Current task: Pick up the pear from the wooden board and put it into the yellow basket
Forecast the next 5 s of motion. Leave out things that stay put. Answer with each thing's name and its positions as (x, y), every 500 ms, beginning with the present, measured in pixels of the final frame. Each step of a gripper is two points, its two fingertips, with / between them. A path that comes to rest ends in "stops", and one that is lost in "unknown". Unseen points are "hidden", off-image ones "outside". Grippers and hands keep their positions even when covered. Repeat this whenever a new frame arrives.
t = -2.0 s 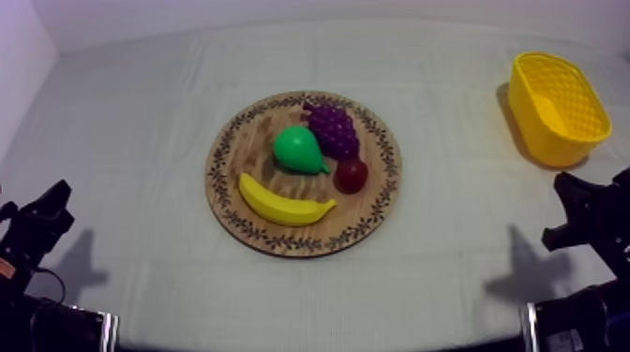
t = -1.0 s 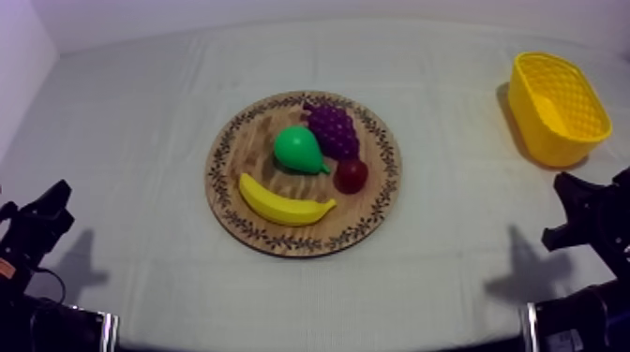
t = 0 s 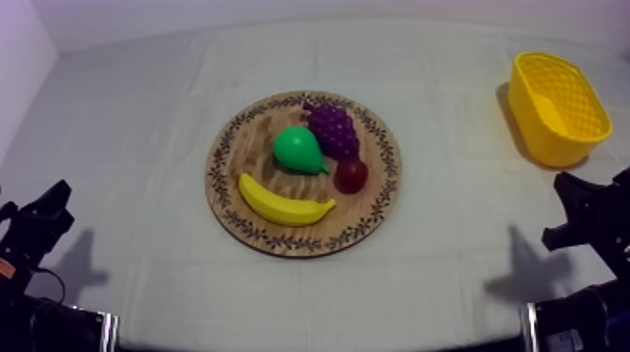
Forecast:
right gripper: (556, 181)/(563, 174) (556, 181)/(563, 174) (558, 175)/(564, 168) (570, 146)/(575, 137) (544, 84)/(548, 74) (457, 65)/(457, 55) (349, 135)/(347, 125) (304, 164)/(303, 140) (286, 170)/(293, 136) (279, 171)/(295, 136) (278, 168)/(296, 134)

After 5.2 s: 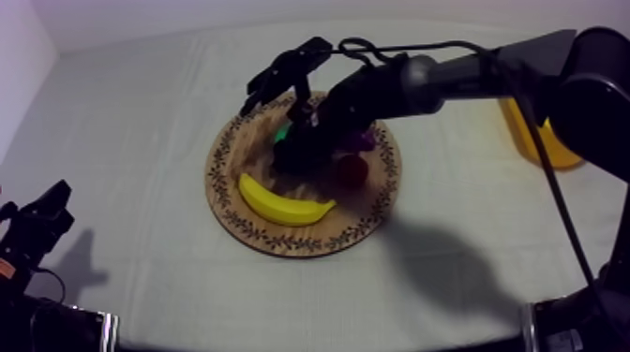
green pear: (298, 145) (315, 87) (439, 53) (563, 19) (579, 58) (569, 96) (562, 109) (554, 121) (551, 126) stops
right gripper: (279, 165)/(295, 132) (295, 114)/(310, 79) (418, 64)/(445, 54) (541, 14)/(579, 29) (557, 50)/(596, 70) (552, 85)/(583, 100) (558, 86)/(570, 88) (563, 86)/(557, 76) (558, 120)/(554, 109) (555, 163)/(562, 155) (563, 178)/(570, 171)

